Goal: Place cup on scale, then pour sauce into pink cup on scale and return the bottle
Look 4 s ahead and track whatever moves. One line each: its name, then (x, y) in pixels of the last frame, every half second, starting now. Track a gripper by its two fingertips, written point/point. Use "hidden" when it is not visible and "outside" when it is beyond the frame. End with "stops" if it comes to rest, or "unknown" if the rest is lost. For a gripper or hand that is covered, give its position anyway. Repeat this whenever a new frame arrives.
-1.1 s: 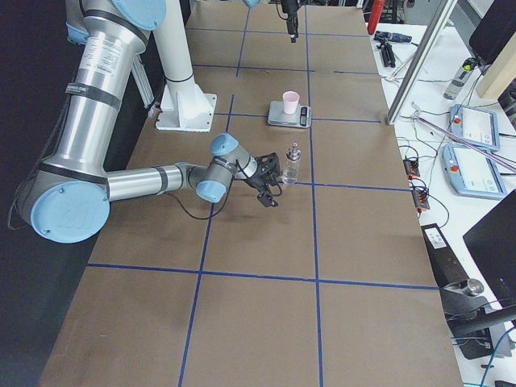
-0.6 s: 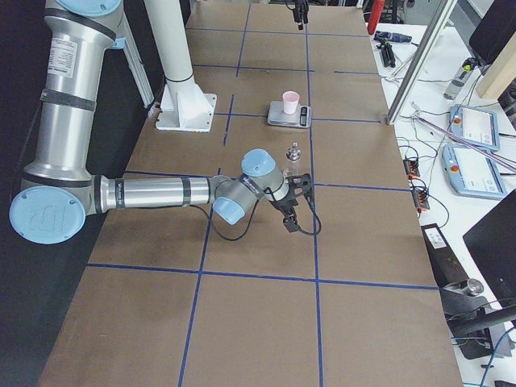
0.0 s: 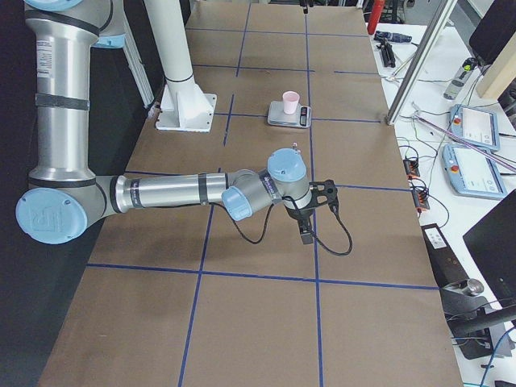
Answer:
robot's left gripper: (312, 8)/(306, 14) (305, 2)/(300, 7) outside/(298, 0) stops
robot's right gripper: (305, 215)/(310, 241) (293, 231)/(302, 257) (289, 239)/(299, 265) (286, 235)/(295, 262) (284, 230)/(293, 257) (284, 229)/(292, 256) (285, 228)/(294, 255) (287, 226)/(296, 253) (288, 226)/(297, 253)

